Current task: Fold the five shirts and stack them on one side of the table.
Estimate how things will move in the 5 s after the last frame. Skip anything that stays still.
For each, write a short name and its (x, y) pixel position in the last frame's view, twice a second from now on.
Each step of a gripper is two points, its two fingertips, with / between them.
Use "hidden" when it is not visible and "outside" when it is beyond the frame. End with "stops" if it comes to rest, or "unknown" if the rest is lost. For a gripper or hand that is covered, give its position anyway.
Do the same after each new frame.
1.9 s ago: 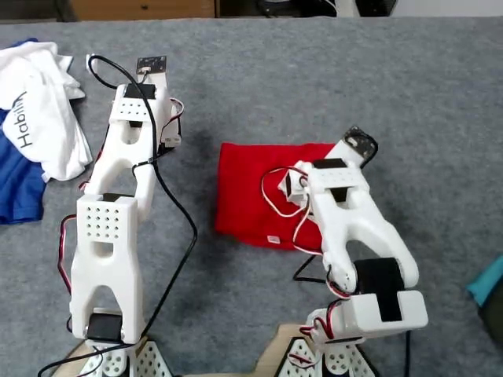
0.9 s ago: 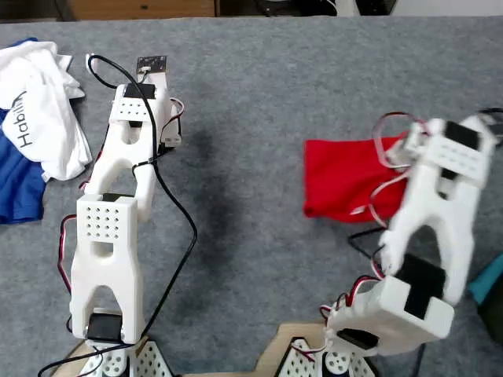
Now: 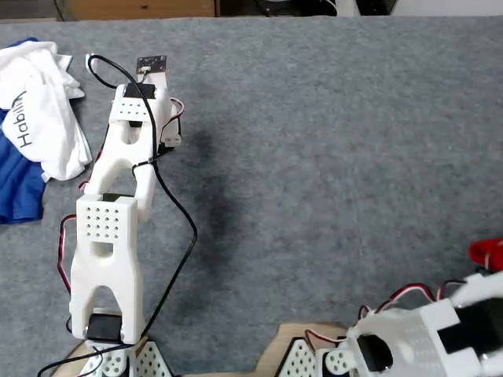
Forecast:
red folded shirt: (490, 256) (489, 270) (488, 284) (487, 291) stops
white printed shirt: (42, 107) (42, 107) (42, 107) (42, 107) (42, 107) (42, 107) (48, 106) (58, 104) (56, 107) (54, 109) (49, 99)
left gripper: (163, 149)/(157, 149) (163, 149)/(157, 149) (163, 149)/(157, 149) (133, 140)/(126, 141) (77, 128)/(64, 133) (57, 132)/(46, 137) (85, 131)/(73, 133) (127, 122)/(108, 123) (111, 144)/(91, 146) (94, 167)/(73, 170) (76, 135)/(63, 138)
right gripper: outside outside outside outside (417, 127)/(432, 135) (406, 122)/(423, 128) (405, 122)/(422, 129) (413, 129)/(431, 137) (413, 143)/(431, 152) (413, 158)/(431, 168) (414, 160)/(431, 170)

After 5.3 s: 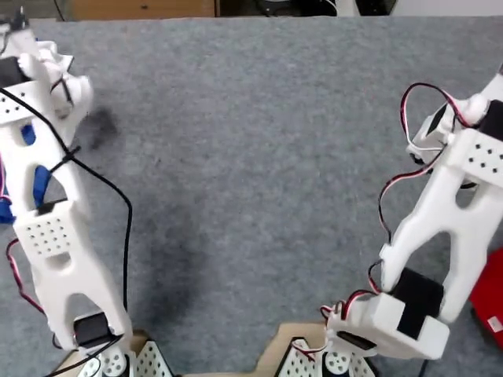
white printed shirt: (46, 91) (138, 98) (193, 160) (226, 196) (226, 196) (226, 196) (221, 195) (215, 193) (229, 199) (229, 199) (233, 199)
left gripper: (64, 108)/(58, 111) (152, 43)/(145, 42) (151, 106)/(109, 111) (142, 165)/(82, 174) (123, 218)/(66, 228) (124, 221)/(67, 231) (124, 221)/(67, 231) (124, 220)/(67, 232) (147, 214)/(91, 223) (205, 200)/(151, 200) (188, 219)/(170, 218)
right gripper: (415, 159)/(431, 170) (409, 174)/(426, 184) (384, 179)/(404, 188) (336, 196)/(358, 200) (251, 231)/(273, 223) (245, 239)/(255, 234) (247, 216)/(256, 212) (248, 193)/(257, 190) (304, 172)/(328, 171) (333, 203)/(358, 204) (338, 217)/(363, 220)

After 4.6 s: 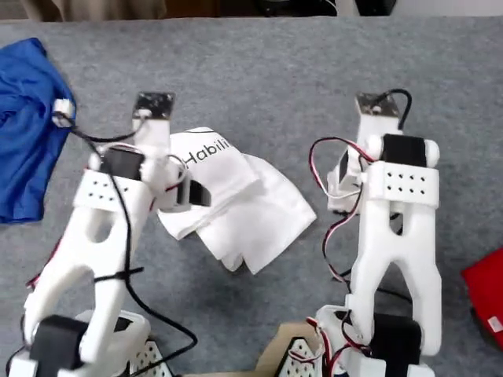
white printed shirt: (229, 199) (234, 200) (224, 198) (182, 195) (147, 193) (143, 194) (141, 194) (141, 194) (141, 193) (136, 193) (152, 191)
left gripper: (211, 204)/(160, 204) (182, 223)/(173, 221) (141, 204)/(134, 204) (79, 195)/(72, 196) (34, 188)/(20, 195) (42, 197)/(6, 221) (18, 221)/(0, 245) (14, 229)/(0, 253) (14, 229)/(0, 253) (14, 229)/(0, 253) (32, 224)/(1, 250)
right gripper: (338, 210)/(363, 214) (338, 218)/(363, 221) (338, 218)/(363, 221) (307, 224)/(333, 222) (268, 235)/(292, 228) (199, 267)/(219, 252) (180, 282)/(198, 262) (183, 274)/(199, 257) (192, 254)/(198, 249) (204, 223)/(210, 218) (218, 185)/(225, 182)

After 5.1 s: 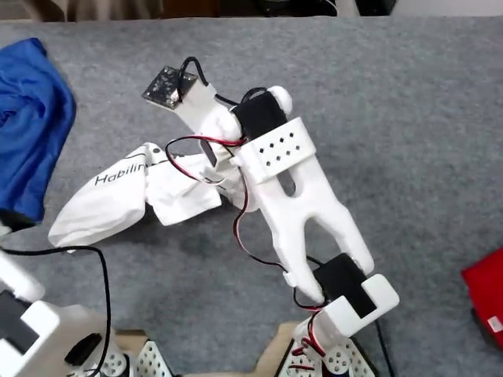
white printed shirt: (156, 190) (160, 195) (156, 193) (143, 185) (127, 184) (119, 185) stops
left gripper: (36, 223)/(2, 250) (130, 192)/(80, 203) (119, 209)/(110, 210) (60, 185)/(52, 188) (34, 176)/(26, 181) (36, 180)/(27, 185) (48, 185)/(39, 189) (52, 184)/(42, 189) stops
right gripper: (222, 177)/(228, 174) (231, 196)/(237, 193) (244, 185)/(250, 182) (245, 185)/(251, 182) (270, 172)/(284, 169) (237, 193)/(257, 183) (190, 214)/(209, 196) (178, 213)/(192, 188) (188, 206)/(196, 178) (178, 213)/(192, 183) (182, 217)/(194, 190)

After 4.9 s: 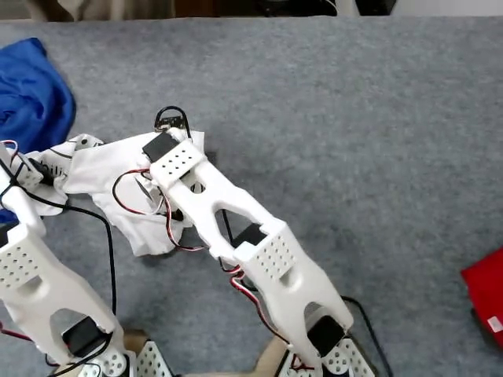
white printed shirt: (118, 186) (119, 187) (121, 187) (130, 180) (148, 161) (207, 154) (196, 166) (207, 171) (222, 167) (226, 167) (227, 167)
left gripper: (52, 184)/(42, 188) (52, 184)/(42, 188) (59, 185)/(43, 190) (66, 180)/(37, 189) (36, 182)/(9, 195) (39, 196)/(4, 206) (85, 207)/(47, 209) (114, 206)/(77, 206) (164, 208)/(130, 203) (190, 208)/(155, 204) (203, 209)/(170, 208)
right gripper: (181, 218)/(193, 188) (188, 212)/(195, 196) (187, 194)/(192, 187) (178, 135)/(185, 131) (187, 53)/(194, 50) (209, 12)/(220, 8) (141, 21)/(151, 18) (226, 41)/(234, 39) (296, 47)/(303, 45) (304, 49)/(312, 47) (302, 50)/(310, 49)

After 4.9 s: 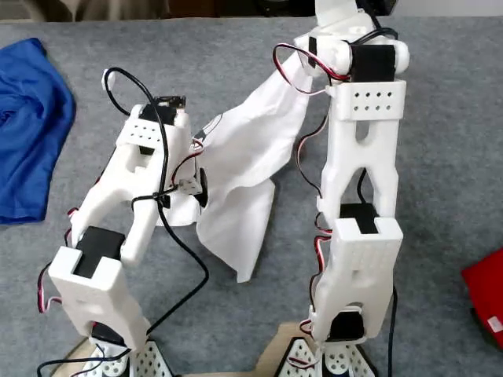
white printed shirt: (226, 167) (228, 167) (229, 166) (228, 164) (221, 137) (211, 104) (212, 104) (241, 152) (257, 178) (228, 159) (218, 147)
left gripper: (204, 207)/(168, 206) (197, 216)/(178, 215) (189, 217)/(180, 216) (180, 206)/(172, 206) (131, 138)/(123, 138) (73, 56)/(65, 57) (23, 40)/(18, 44) (0, 123)/(0, 132) (3, 159)/(0, 166) (23, 115)/(16, 118) (60, 84)/(51, 86)
right gripper: (302, 50)/(310, 49) (302, 50)/(310, 49) (302, 50)/(310, 48) (302, 49)/(310, 47) (322, 32)/(331, 31) (348, 12)/(358, 12) (389, 0)/(401, 0) (456, 14)/(466, 15) (478, 22)/(485, 23) (411, 0)/(423, 0) (331, 11)/(340, 10)

